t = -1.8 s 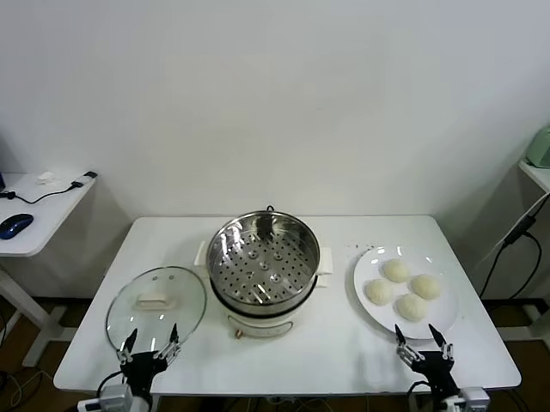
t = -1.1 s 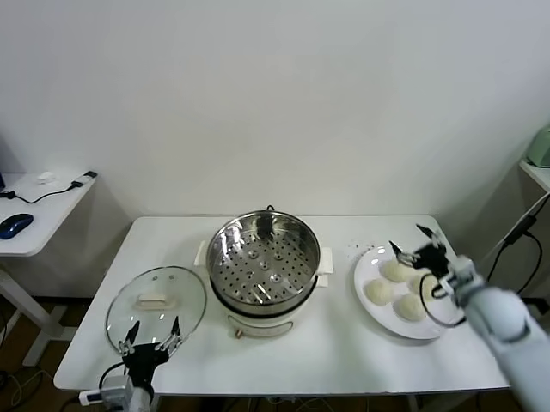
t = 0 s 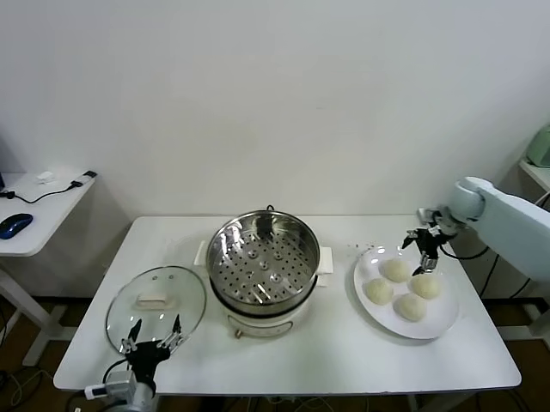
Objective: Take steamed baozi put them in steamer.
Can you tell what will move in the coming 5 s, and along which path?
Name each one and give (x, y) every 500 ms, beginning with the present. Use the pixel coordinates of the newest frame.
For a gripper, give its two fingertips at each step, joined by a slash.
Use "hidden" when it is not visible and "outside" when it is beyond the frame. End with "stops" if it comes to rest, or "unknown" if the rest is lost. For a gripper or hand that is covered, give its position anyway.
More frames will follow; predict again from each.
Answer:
white baozi: (395, 270) (395, 270) (395, 270) (356, 255) (307, 236) (273, 230) (267, 238) stops
robot's right gripper: (406, 250)/(414, 277) (402, 256)/(409, 282) (398, 261)/(402, 280) (389, 234)/(394, 253) (305, 190)/(321, 209) (263, 226)/(286, 236) (259, 232)/(281, 239) (254, 228)/(283, 237) (312, 196)/(338, 218) (375, 245)/(387, 275) (382, 269)/(388, 298)

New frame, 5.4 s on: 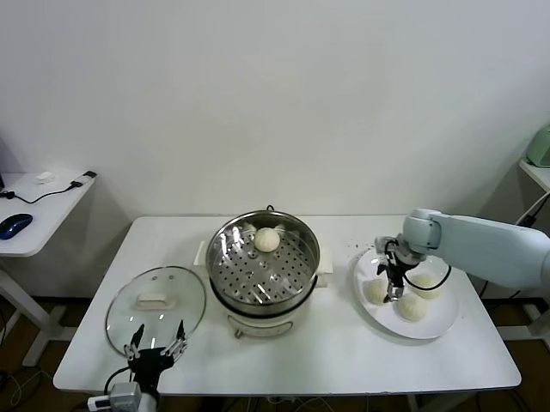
white baozi: (379, 291) (377, 290) (328, 271) (279, 251) (247, 245) (241, 260) (238, 265) stops
robot's right gripper: (381, 275)/(386, 303) (380, 279)/(384, 301) (375, 239)/(379, 260) (291, 200)/(294, 224) (248, 238)/(251, 261) (241, 251)/(243, 275) (245, 240)/(251, 270) (343, 222)/(355, 252) (402, 272)/(414, 302) (410, 288)/(419, 318) (412, 293)/(418, 318)

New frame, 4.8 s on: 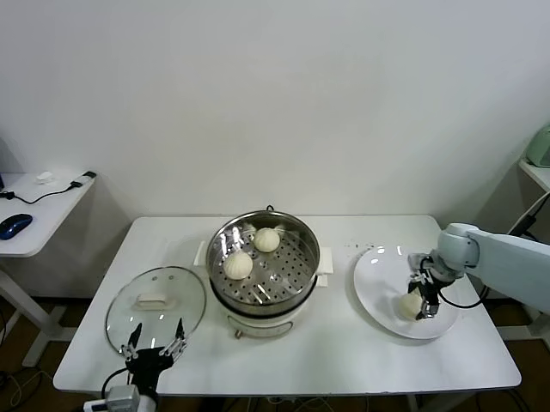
white baozi: (412, 306) (407, 285) (327, 212) (282, 258) (262, 286) (260, 292) stops
white baozi: hidden (425, 286) (425, 286) (425, 286) (425, 286) (425, 286) (425, 286) (425, 286) (424, 286) (422, 282) (415, 263)
robot's right gripper: (412, 293)/(419, 320) (407, 277)/(414, 300) (327, 201)/(342, 225) (256, 249)/(284, 261) (249, 284)/(277, 291) (246, 278)/(281, 286) (329, 214)/(356, 236) (408, 236)/(424, 263) (425, 264)/(436, 292) (426, 274)/(435, 299) (427, 269)/(433, 290)

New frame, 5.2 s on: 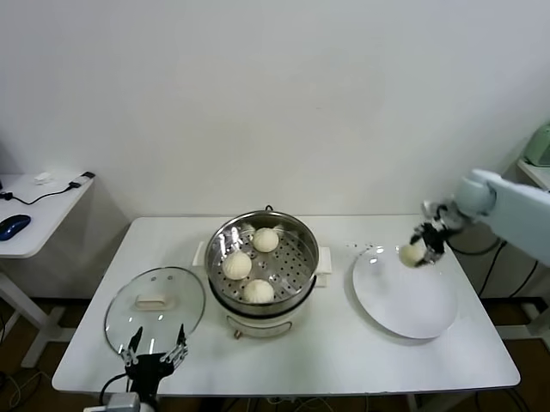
white baozi: (412, 255) (331, 215) (293, 244) (291, 261) stops
robot's left gripper: (142, 329)/(182, 325) (140, 325)/(180, 322) (140, 324)/(180, 320) (142, 324)/(182, 320) (139, 321)/(179, 318) (134, 313)/(175, 308) (133, 297)/(173, 294) (125, 286)/(167, 287) (118, 280)/(154, 290) (136, 294)/(152, 311) (141, 288)/(151, 305)
robot's right gripper: (415, 250)/(421, 271) (339, 207)/(344, 230) (297, 234)/(301, 257) (295, 251)/(297, 274) (291, 240)/(295, 271) (301, 179)/(293, 209) (375, 169)/(354, 192) (411, 239)/(383, 249) (424, 286)/(393, 287) (429, 300)/(397, 298) (429, 306)/(396, 302)

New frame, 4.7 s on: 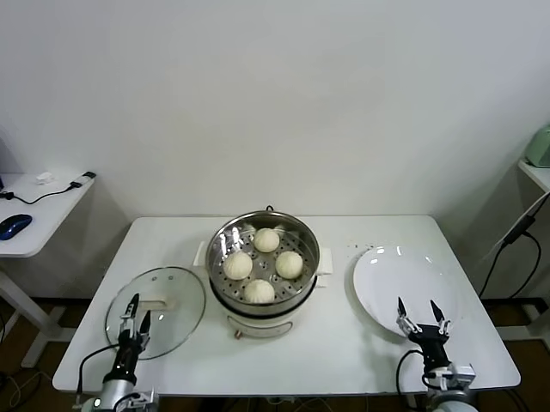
glass lid with white handle: (156, 312) (156, 312) (154, 312) (157, 302) (169, 276) (181, 251) (239, 252) (265, 257) stops
robot's left gripper: (138, 295)/(151, 311) (141, 285)/(150, 301) (143, 289)/(147, 296) (140, 289)/(141, 291) (115, 256)/(117, 257) (159, 223)/(160, 225) (227, 224)/(228, 226) (255, 226)/(255, 228) (255, 230)/(255, 232) (251, 232)/(251, 234) (251, 229)/(255, 239)
robot's right gripper: (430, 303)/(397, 300) (429, 306)/(396, 302) (424, 306)/(391, 303) (425, 305)/(392, 302) (424, 302)/(390, 301) (420, 302)/(386, 301) (423, 307)/(389, 306) (431, 309)/(396, 307) (433, 305)/(398, 303) (431, 305)/(396, 302) (428, 301)/(394, 299)

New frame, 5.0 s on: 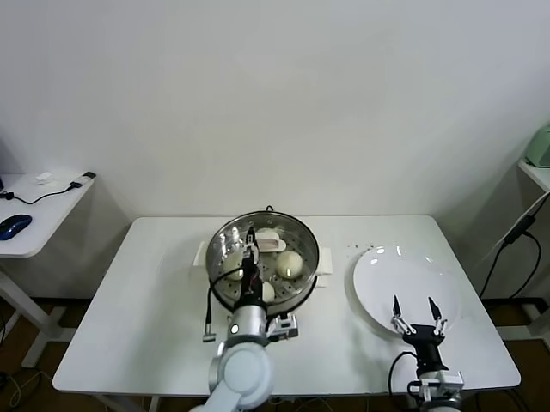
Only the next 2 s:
robot's left gripper: (251, 229)/(255, 239) (242, 218)/(262, 242) (150, 226)/(190, 237) (128, 270)/(164, 273) (127, 286)/(163, 287)

